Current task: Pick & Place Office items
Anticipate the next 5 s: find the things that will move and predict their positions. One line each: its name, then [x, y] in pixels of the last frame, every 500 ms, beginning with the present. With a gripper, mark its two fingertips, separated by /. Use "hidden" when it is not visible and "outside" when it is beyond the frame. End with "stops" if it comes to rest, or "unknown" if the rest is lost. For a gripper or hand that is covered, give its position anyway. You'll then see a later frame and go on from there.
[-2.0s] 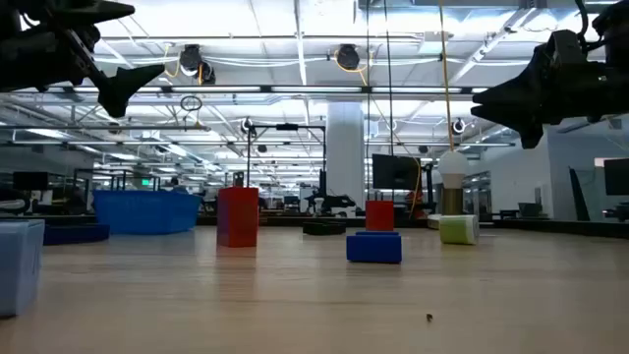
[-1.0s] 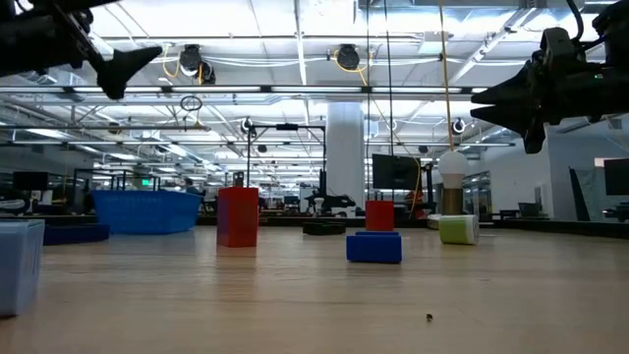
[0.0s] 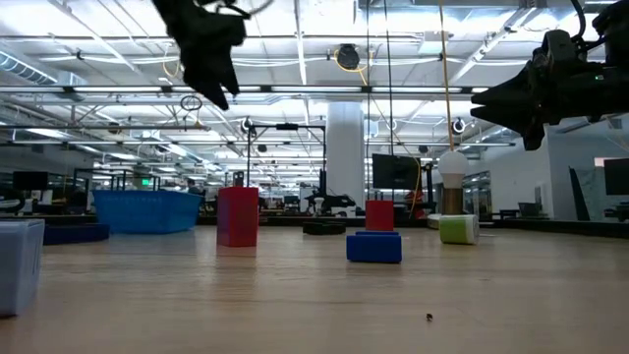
robot's left gripper: [229, 115]/[238, 100] [252, 136]/[260, 117] [234, 168]/[241, 162] [247, 190]/[241, 195] [259, 191]/[258, 195] [250, 197]/[249, 201] [240, 216]/[240, 219] [242, 220]/[245, 221] [240, 232]/[243, 234] [241, 233]/[242, 233] [241, 226]/[242, 225]

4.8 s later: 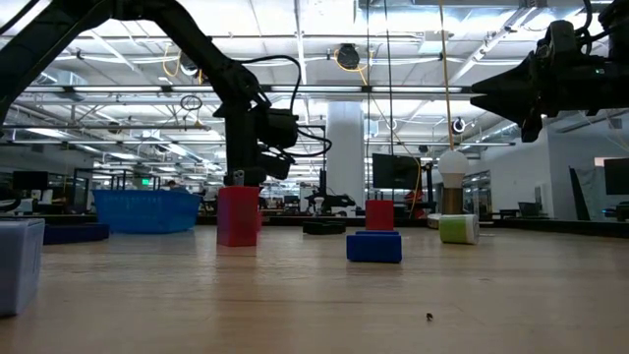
small red block: [250, 220] [287, 165] [325, 109] [363, 53] [387, 29] [391, 25] [394, 21] [398, 17] stops
robot's left gripper: [240, 233]/[241, 233] [259, 200]/[259, 195] [309, 135]/[309, 128] [369, 66]/[370, 52] [395, 43]/[396, 26] [400, 35]/[401, 18] [402, 34]/[403, 16] [404, 32]/[404, 14] [404, 28]/[404, 11] [402, 33]/[403, 11] [400, 38]/[401, 16]
robot's right gripper: [474, 101]/[474, 111] [474, 95]/[473, 105] [475, 78]/[473, 92] [474, 62]/[470, 88] [460, 51]/[456, 79] [434, 23]/[432, 51] outside/[416, 25] outside/[396, 27] outside/[396, 20] outside/[398, 12] outside/[398, 12]

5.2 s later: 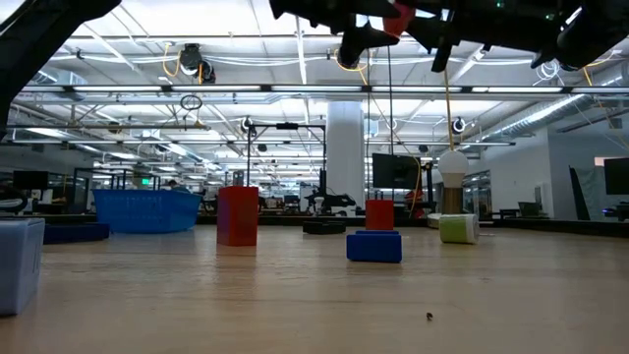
small red block: [399, 18] [401, 2] hidden hidden hidden hidden hidden hidden hidden hidden hidden
robot's left gripper: [392, 49]/[393, 25] [357, 84]/[359, 50] [319, 77]/[323, 52] [303, 76]/[312, 54] [291, 71]/[304, 52] [266, 57]/[280, 40] [256, 36]/[271, 19] [255, 34]/[269, 18] [254, 34]/[268, 19] [239, 32]/[251, 17] [236, 21]/[247, 5]
robot's right gripper: outside/[398, 13] outside outside outside outside outside outside outside outside outside outside

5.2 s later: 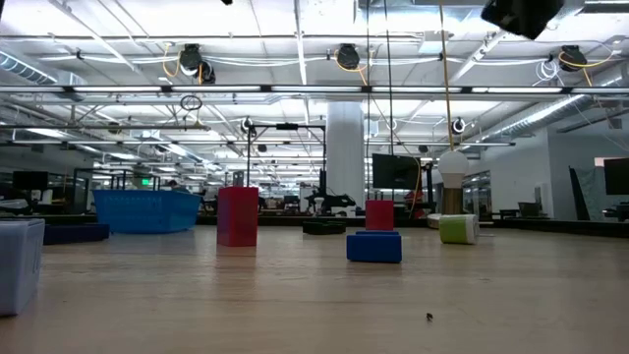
green and white box: [459, 229] [459, 229] [459, 229] [459, 229] [459, 229] [459, 229] [460, 230] [461, 230] [454, 194] [444, 133] [451, 45]
robot's left gripper: [227, 8]/outside outside outside outside outside outside outside outside outside outside outside
robot's right gripper: outside/[531, 18] [486, 45]/[476, 77] [446, 110]/[455, 128] [428, 135]/[439, 147] [441, 157]/[450, 168] [457, 181]/[465, 189] [460, 192]/[467, 201] [475, 211]/[480, 219] [471, 206]/[474, 212] [450, 137]/[452, 149] [449, 33]/[448, 51]

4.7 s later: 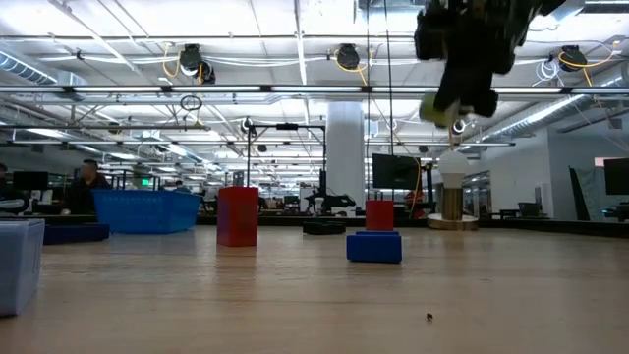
green and white box: [439, 109] [458, 3] hidden hidden hidden hidden hidden hidden hidden hidden hidden
robot's right gripper: [443, 95]/[444, 109] outside/[456, 11] outside outside outside outside outside outside outside outside outside

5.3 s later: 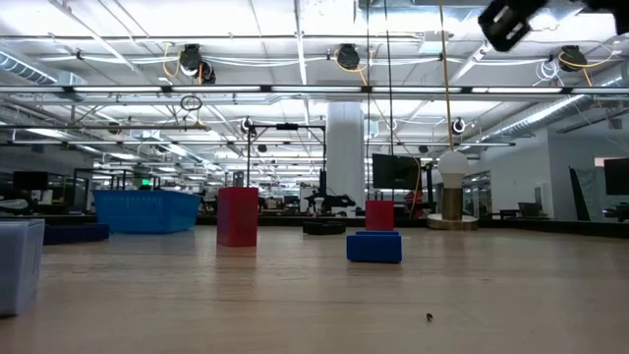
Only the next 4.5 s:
robot's right gripper: outside outside outside [430, 4]/[415, 22] [397, 8]/[392, 24] outside/[385, 14] outside/[403, 7] outside/[364, 14] outside outside/[401, 11]

